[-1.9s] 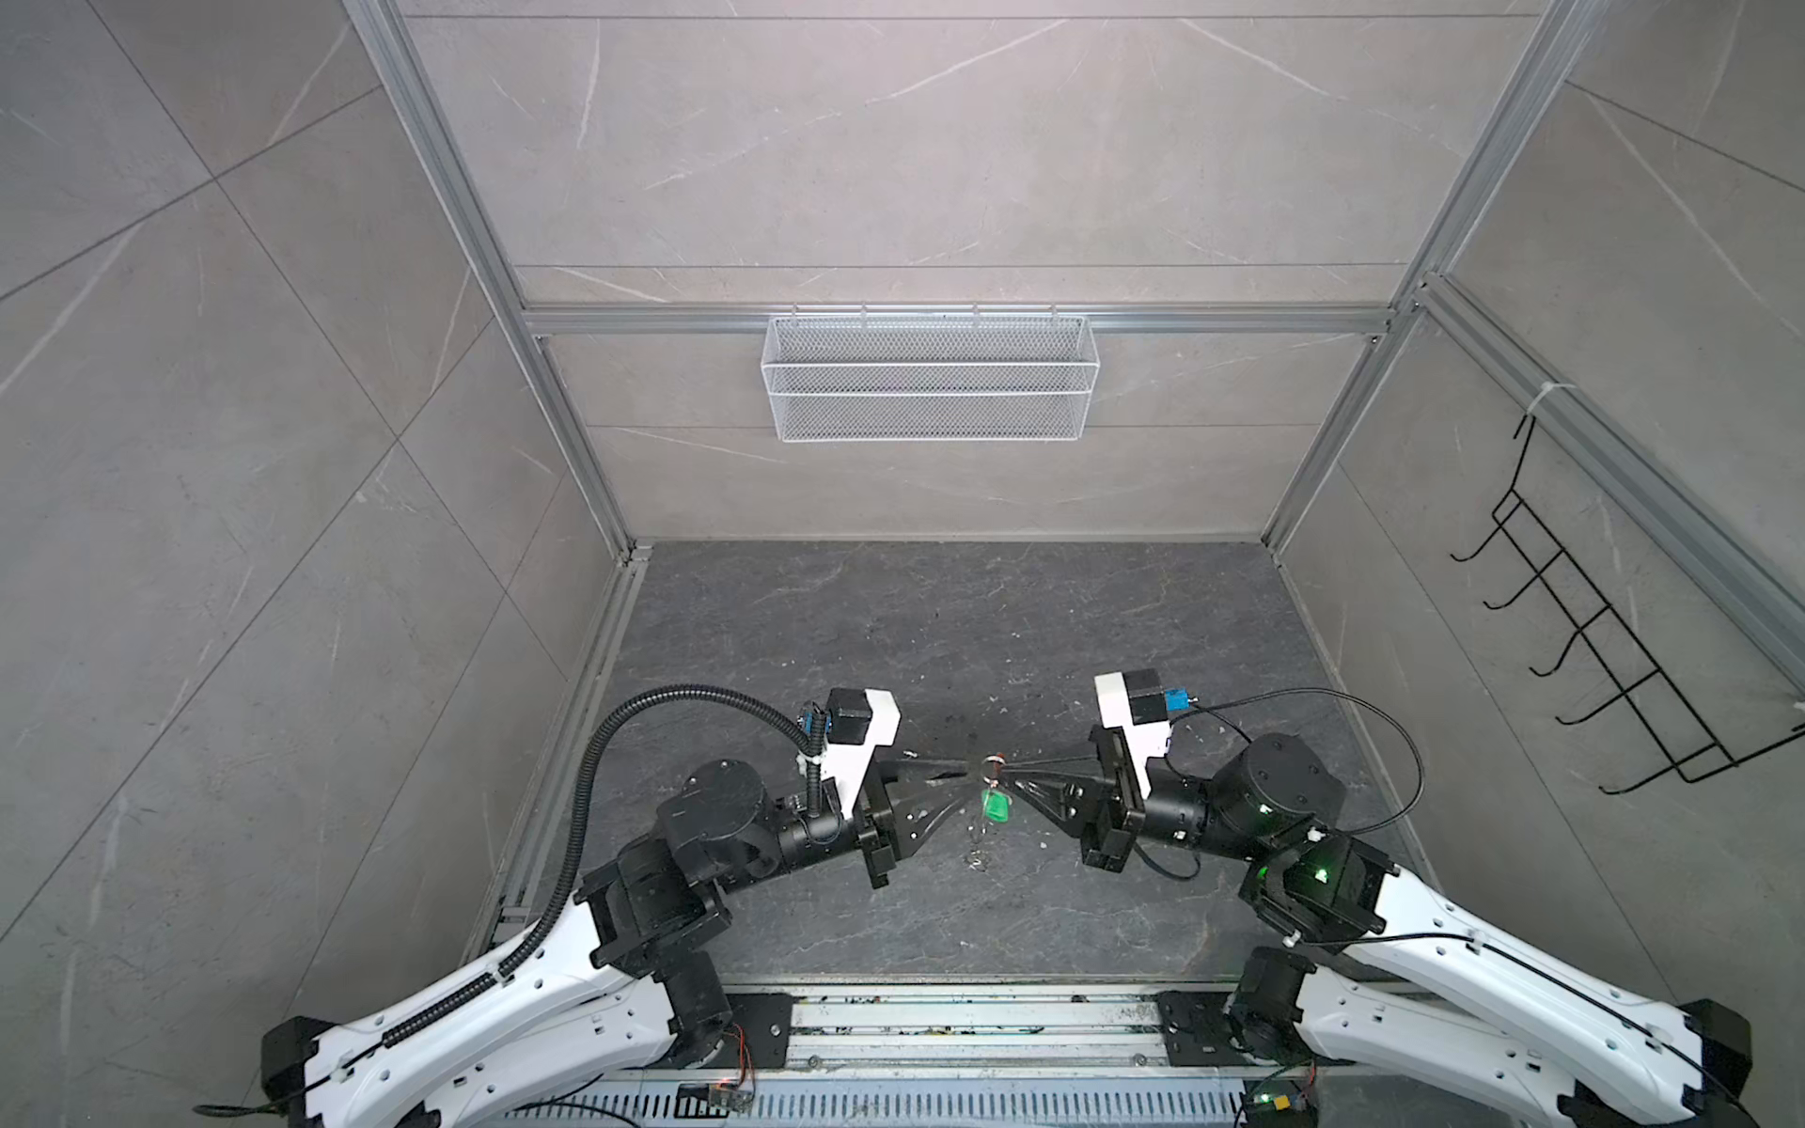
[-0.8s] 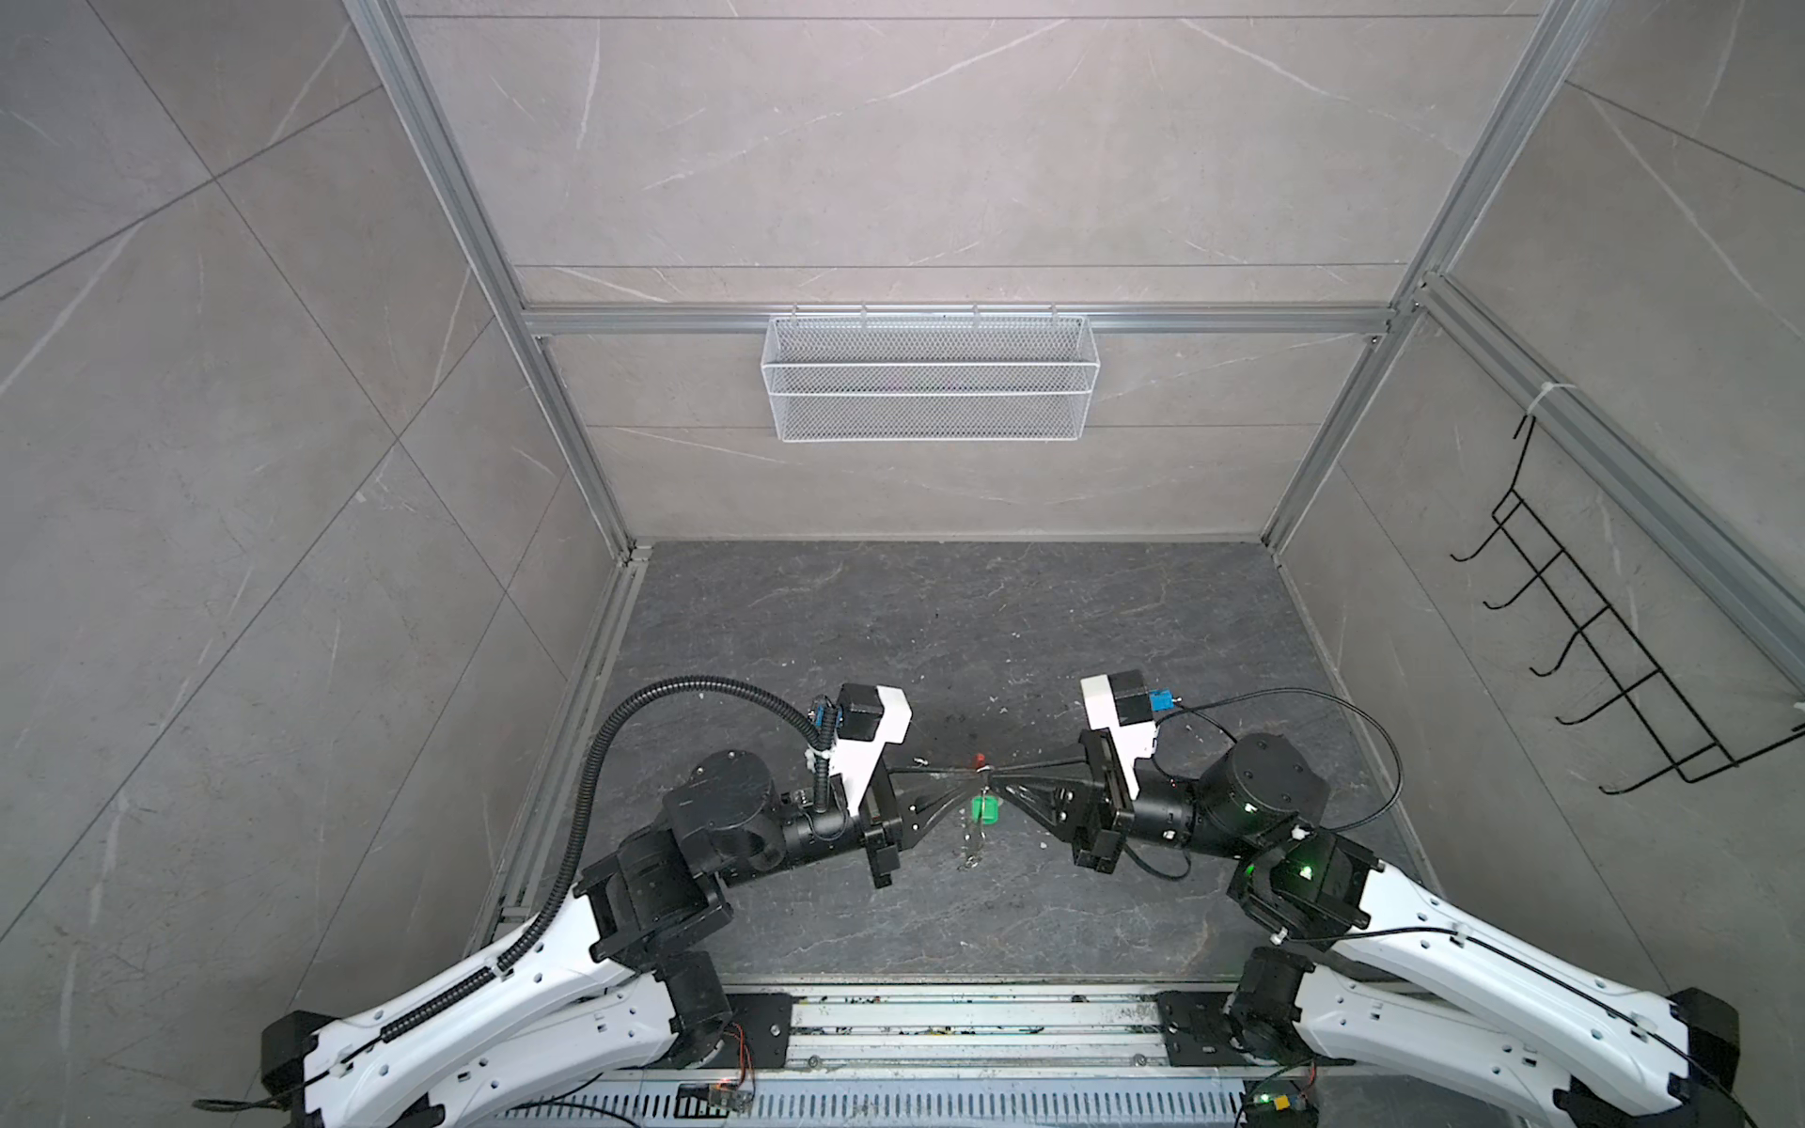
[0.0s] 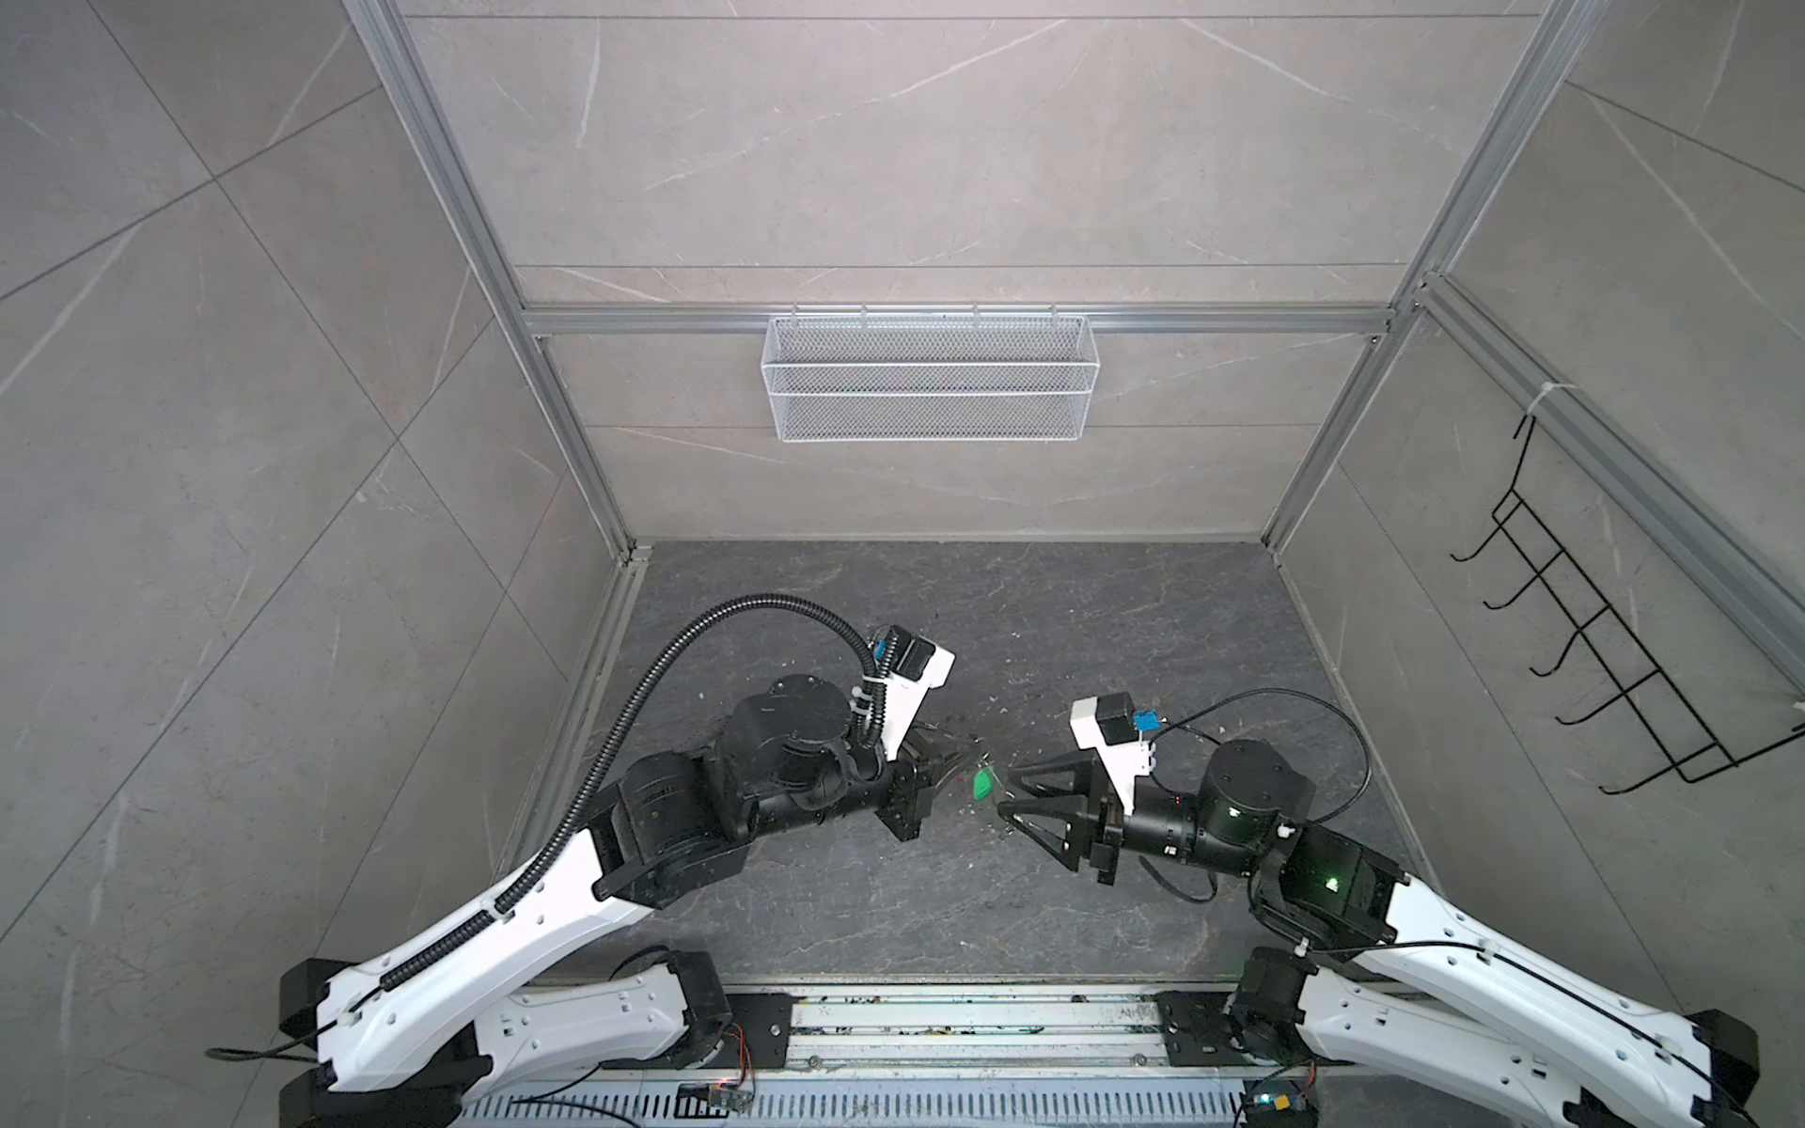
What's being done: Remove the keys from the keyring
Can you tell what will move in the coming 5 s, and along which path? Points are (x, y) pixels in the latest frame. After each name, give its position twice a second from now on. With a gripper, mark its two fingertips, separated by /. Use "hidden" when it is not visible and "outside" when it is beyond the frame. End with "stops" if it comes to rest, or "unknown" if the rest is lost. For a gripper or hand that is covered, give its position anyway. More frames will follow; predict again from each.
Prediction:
large metal keyring with red grip: (981, 792) (981, 795) (978, 799) (976, 818) (976, 834) (980, 842) (990, 841) stops
green-headed key: (981, 784) (979, 787) (979, 799) (987, 809) (982, 823) (984, 831) stops
robot's left gripper: (977, 752)/(977, 752) (975, 757)/(976, 758) (980, 771)/(980, 771) (984, 783)/(985, 783) (984, 798)/(985, 798) (984, 802)/(984, 803) (984, 807)/(985, 808) (973, 795)/(988, 816) (960, 802)/(972, 822) (983, 793)/(991, 811) (994, 801)/(995, 804)

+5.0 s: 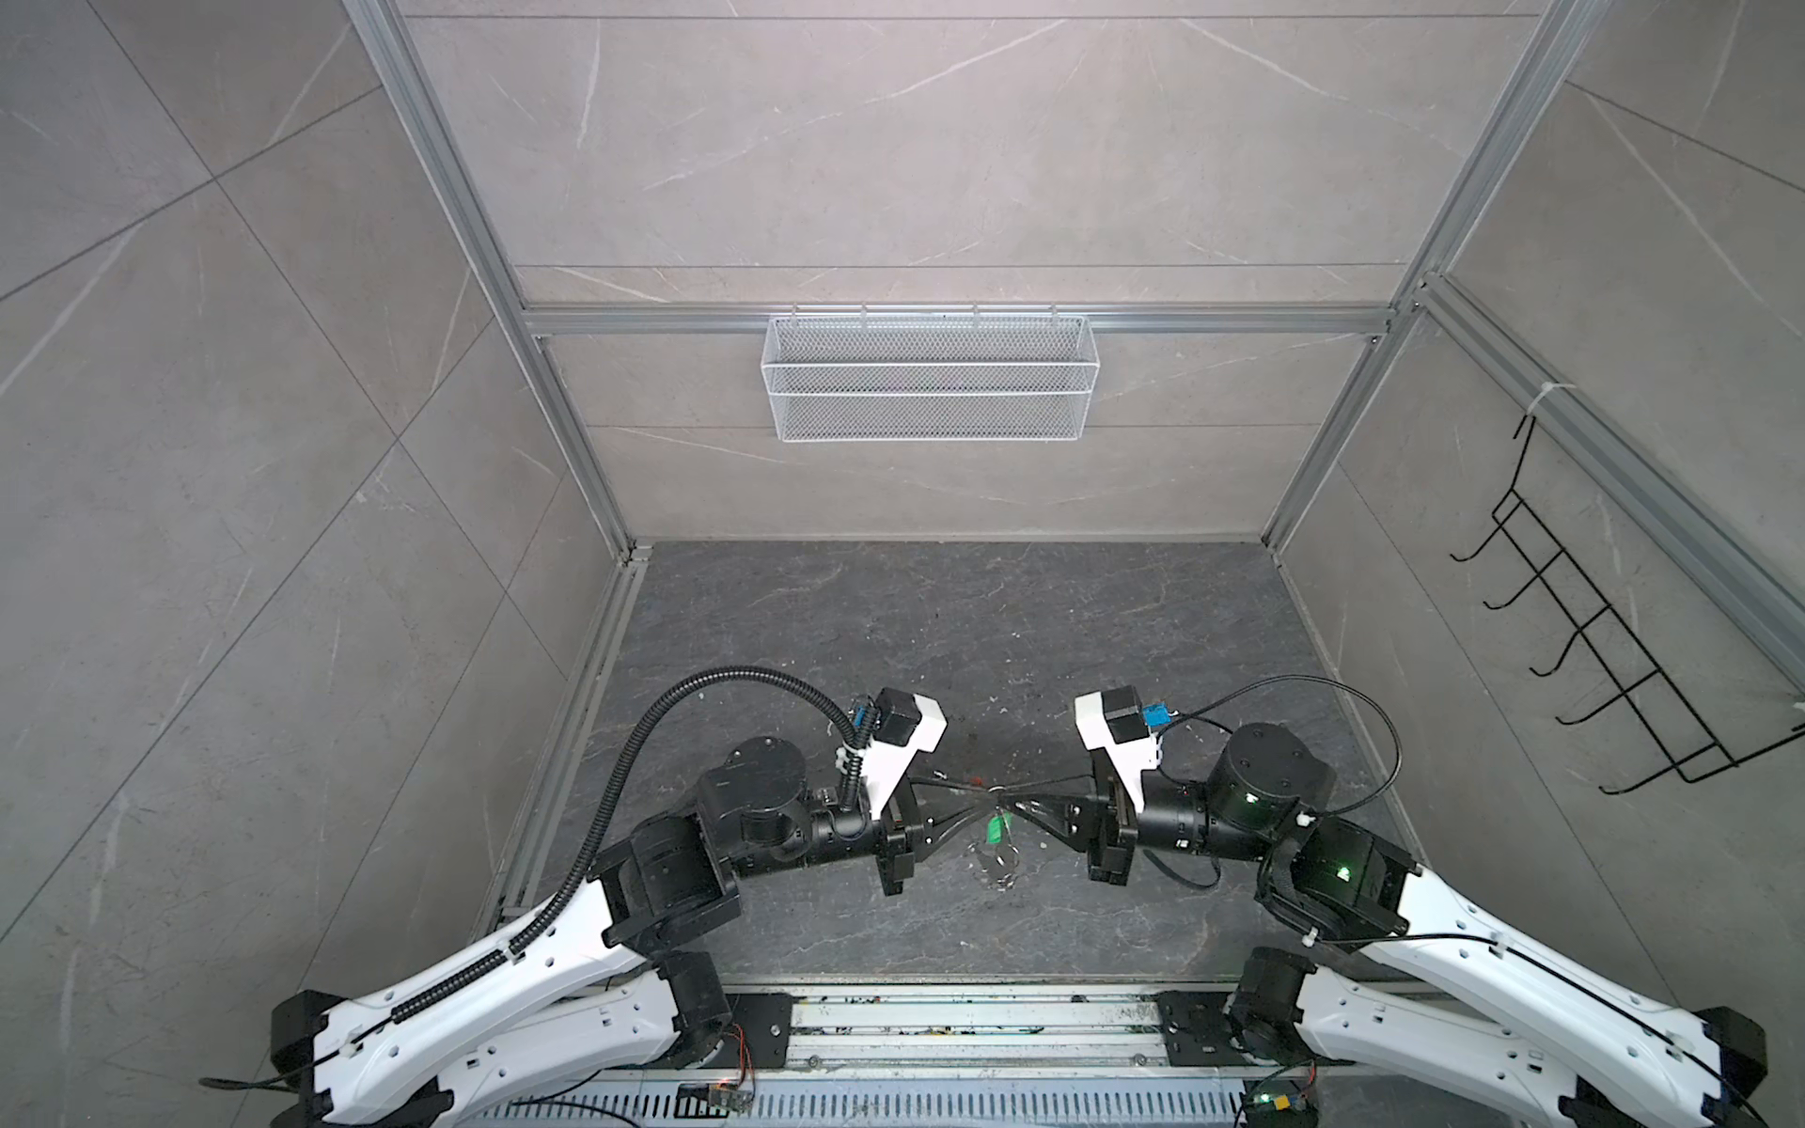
green-headed key: (996, 829) (987, 822) (981, 813) (989, 807) (987, 812) (997, 804) (1003, 797) (1005, 791) stops
robot's left gripper: (994, 801)/(995, 804) (988, 796)/(988, 797) (980, 790)/(981, 791) (983, 788)/(983, 789) (975, 780)/(976, 780) (965, 786)/(965, 787) (966, 782)/(967, 783) stops

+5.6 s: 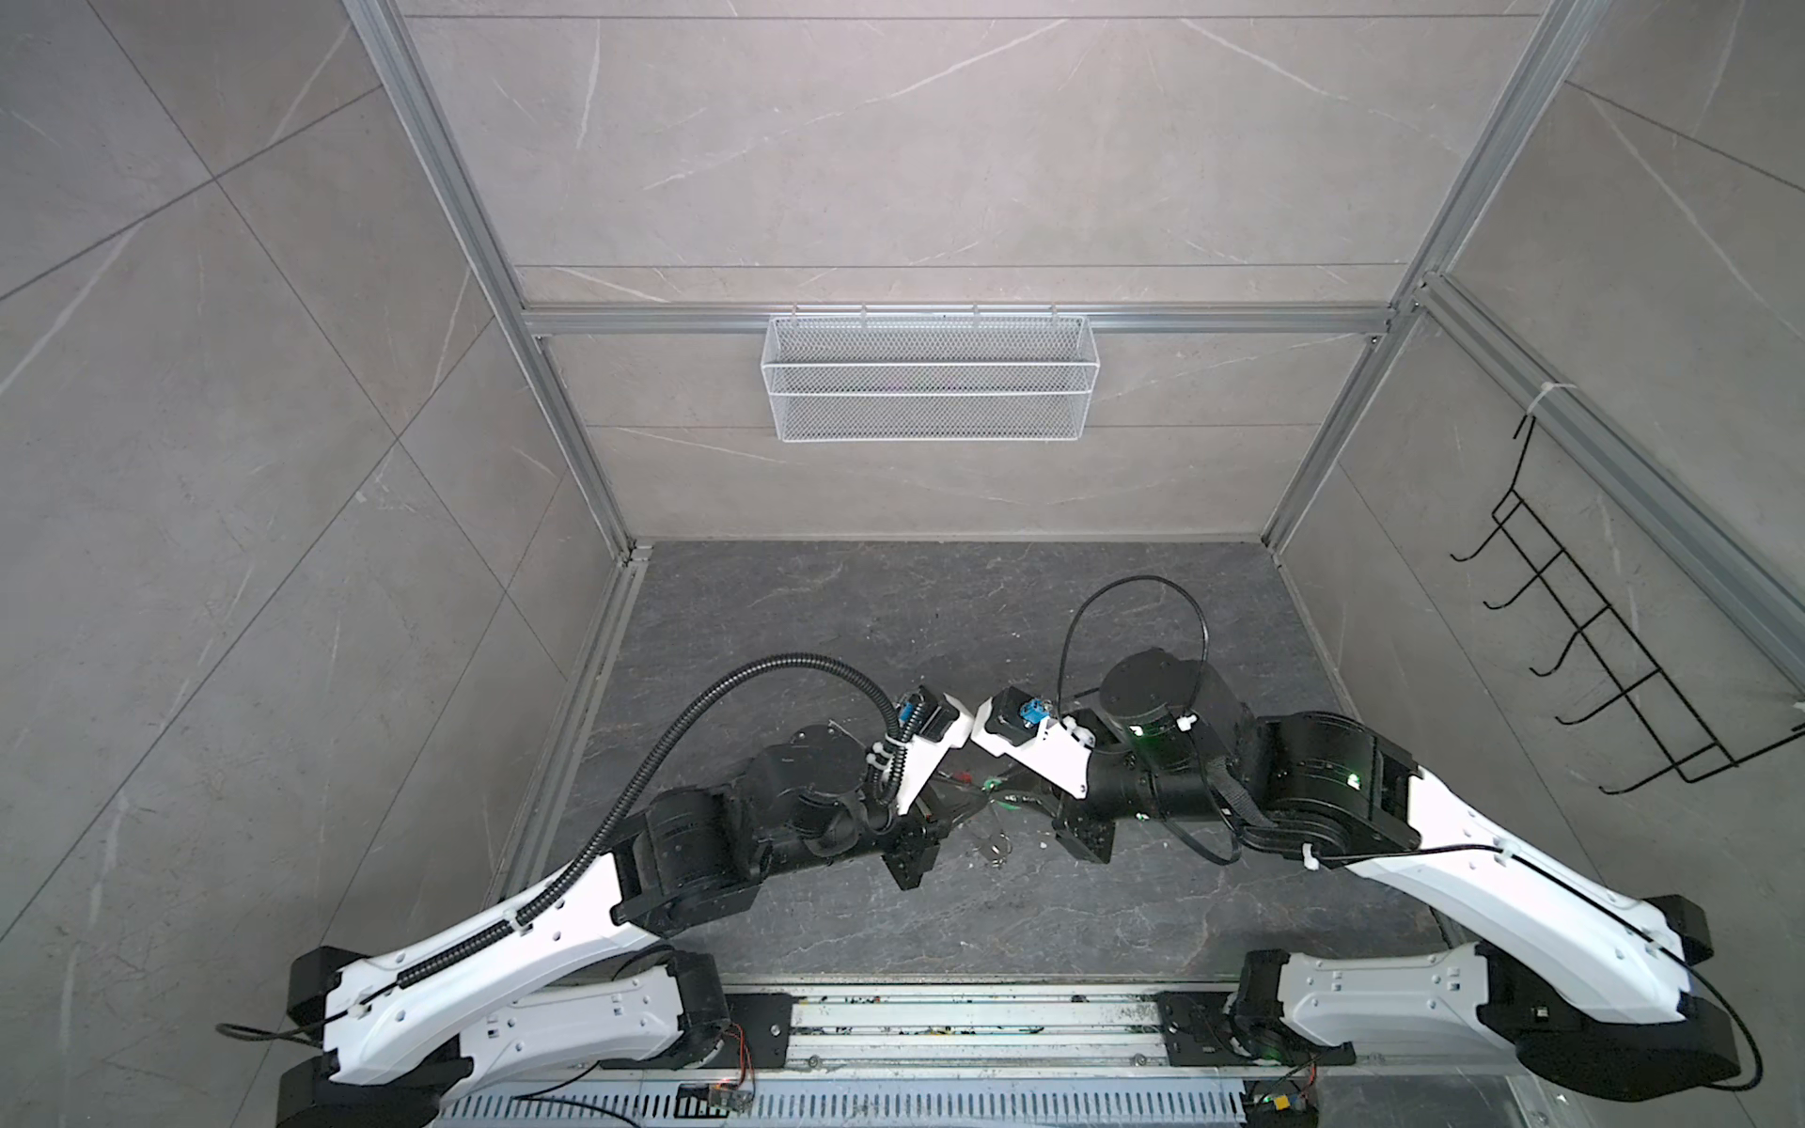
large metal keyring with red grip: (979, 812) (977, 814) (976, 816) (977, 818) (967, 819) (957, 827) stops
green-headed key: (1001, 787) (1003, 782) (1004, 778) hidden hidden hidden hidden (958, 834) (959, 839) (971, 832) (973, 821)
robot's left gripper: (983, 797)/(983, 798) (981, 785)/(982, 786) (981, 789)/(981, 789) (986, 797)/(987, 797) (976, 800)/(976, 801) (964, 809)/(964, 810) (950, 806)/(950, 807) stops
robot's right gripper: (995, 790)/(995, 788) (992, 776)/(992, 775) (1001, 771)/(1002, 770) (999, 773)/(999, 772) (974, 775)/(976, 764) (946, 778)/(953, 743) (983, 807)/(1002, 750) (989, 831)/(1012, 778) (963, 860)/(978, 806) (952, 839)/(955, 826) (967, 822)/(968, 821)

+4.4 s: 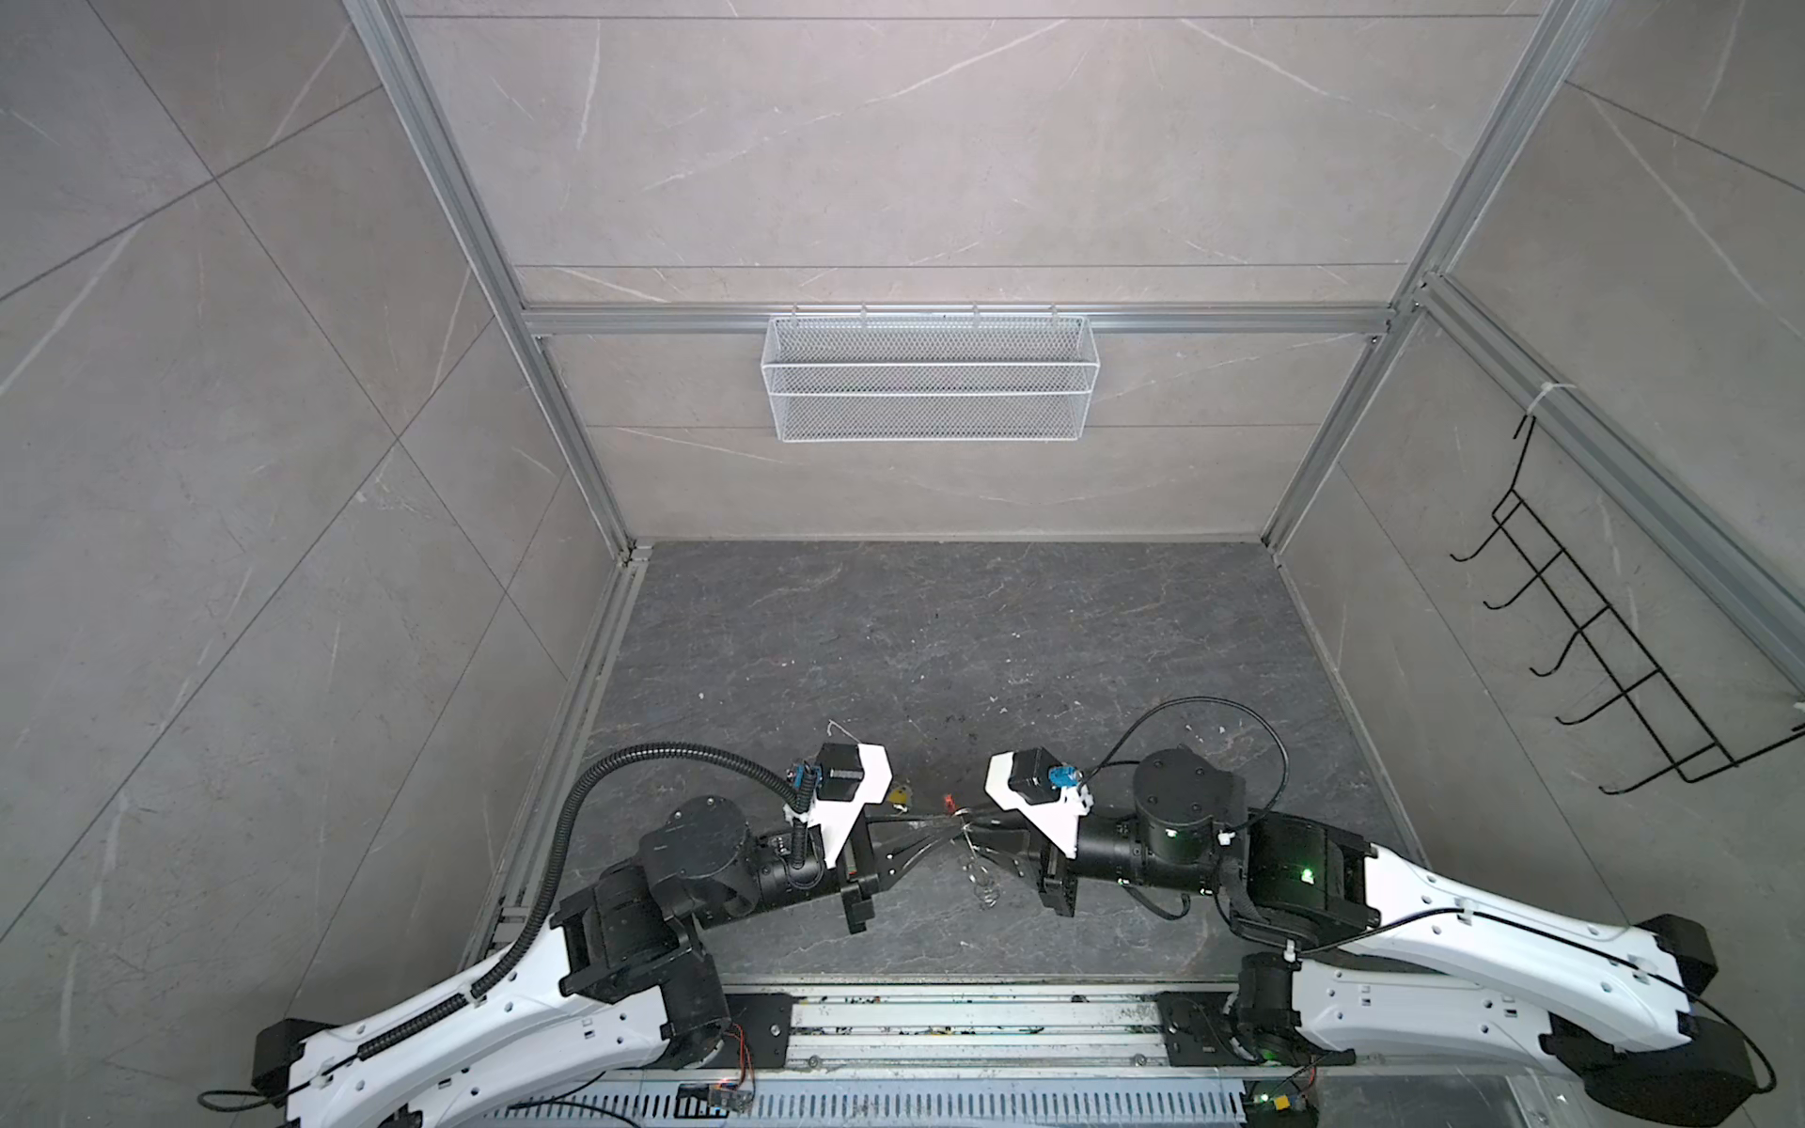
large metal keyring with red grip: (970, 846) (963, 839) (957, 823) (954, 806) (956, 791) (958, 776) (961, 768) (965, 761) (960, 765) (962, 784) (981, 801)
green-headed key: (970, 835) (973, 823) (978, 801) (981, 781) (978, 766) (976, 750) (977, 742) (979, 736) (977, 744) (984, 752) (998, 764)
robot's left gripper: (960, 824)/(960, 825) (952, 818)/(952, 819) (950, 803)/(951, 803) (950, 785)/(951, 785) (948, 769)/(948, 770) (958, 752)/(959, 752) (958, 740)/(959, 740) (962, 738)/(963, 739) (939, 753)/(965, 774) (901, 764)/(931, 791) (914, 750)/(949, 792)
robot's right gripper: (955, 839)/(959, 818) (963, 828)/(963, 827) (983, 802)/(983, 800) (985, 785)/(985, 784) (983, 765)/(984, 764) (984, 744)/(985, 743) (984, 737)/(984, 736) (986, 734)/(986, 733) (977, 742)/(978, 741) (986, 748)/(987, 748) (995, 769)/(996, 768)

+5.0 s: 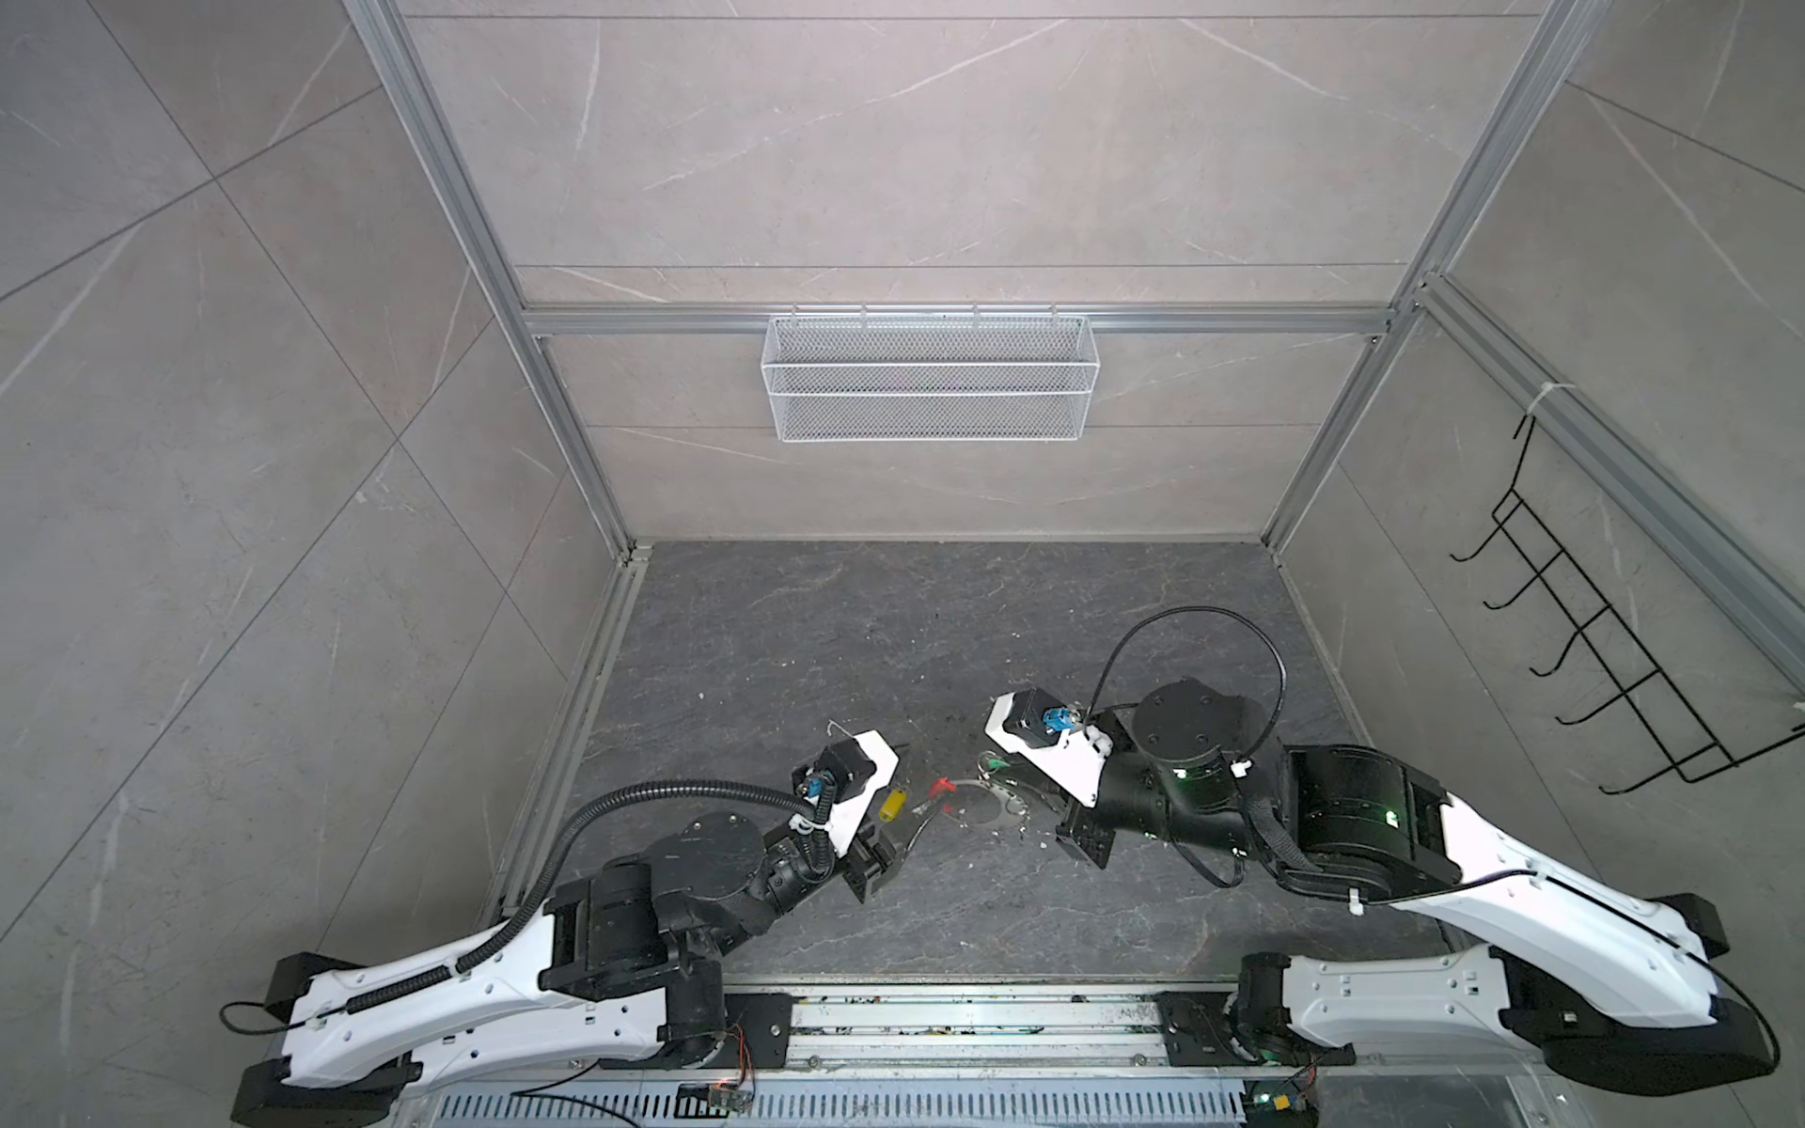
large metal keyring with red grip: (981, 801) (984, 810) (977, 837) (985, 863) (978, 882) (974, 880) (972, 874) (971, 867) (973, 869) (976, 871) (979, 854)
green-headed key: (998, 764) (998, 774) (998, 782) (998, 779) (992, 796) stops
robot's left gripper: (914, 750)/(949, 792) (920, 726)/(954, 763) (930, 719)/(965, 758) (957, 788)/(978, 839) (972, 816)/(984, 857) (969, 830)/(974, 850) (941, 812)/(951, 854) (965, 807)/(970, 839) (985, 827)/(986, 843) stops
robot's right gripper: (995, 769)/(995, 768) (995, 782)/(995, 781) (994, 792)/(994, 791) (995, 784)/(995, 782) (986, 804)/(986, 803) stops

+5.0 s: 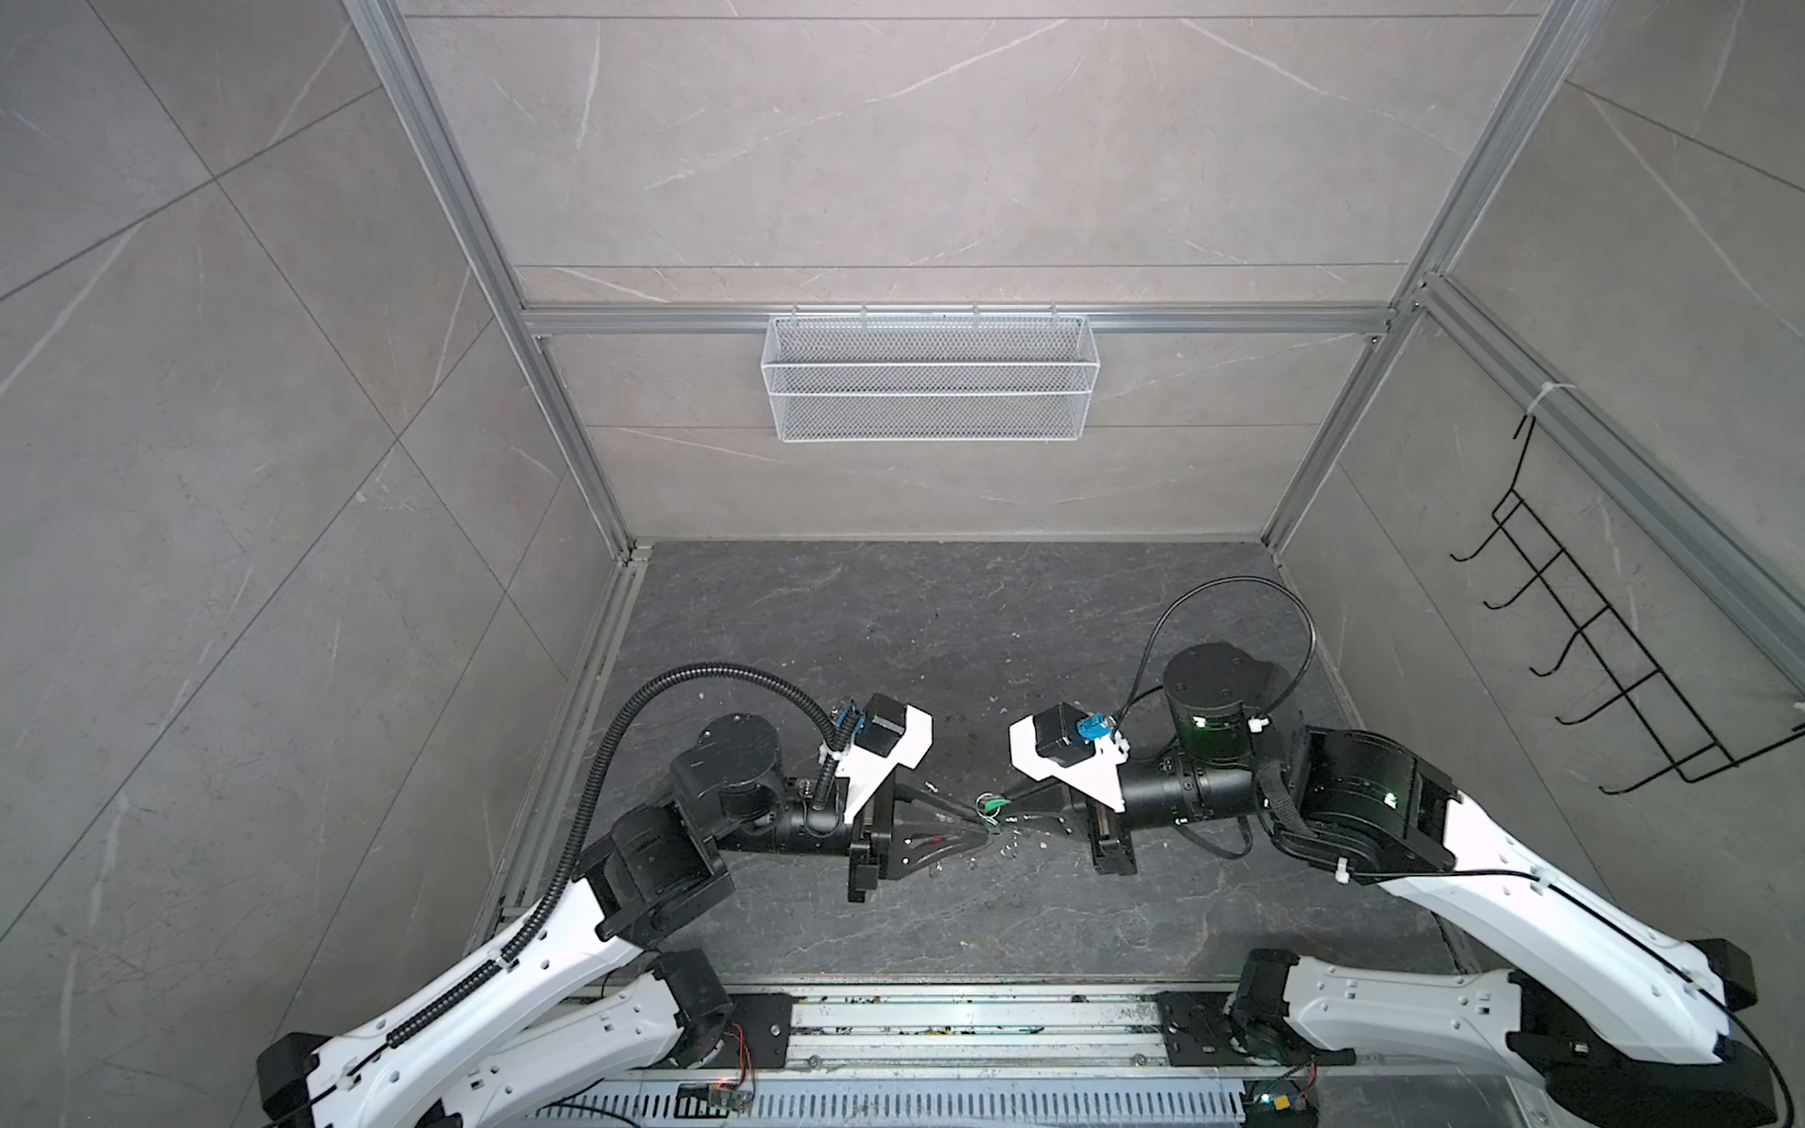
large metal keyring with red grip: (979, 854) (986, 864) (976, 839) (959, 809) (951, 807) (959, 787) (939, 778) (962, 809) stops
green-headed key: (993, 804) (995, 801) (991, 772) (996, 742) hidden hidden (984, 725) (976, 750) stops
robot's left gripper: (985, 826)/(986, 839) (986, 828)/(986, 829) (974, 792)/(974, 793) (956, 748)/(956, 749) (946, 740)/(947, 741) (934, 748)/(949, 761) (898, 753)/(918, 785) (917, 742)/(937, 782) (957, 770)/(969, 818) (971, 778)/(979, 818) (967, 781)/(973, 814)
robot's right gripper: (988, 813)/(988, 812) (989, 812)/(989, 811) (988, 776)/(989, 775) (996, 743)/(996, 742) (986, 747)/(987, 747) (984, 733)/(984, 732) (983, 724)/(983, 723) (971, 755)/(971, 754) (974, 763)/(973, 762) stops

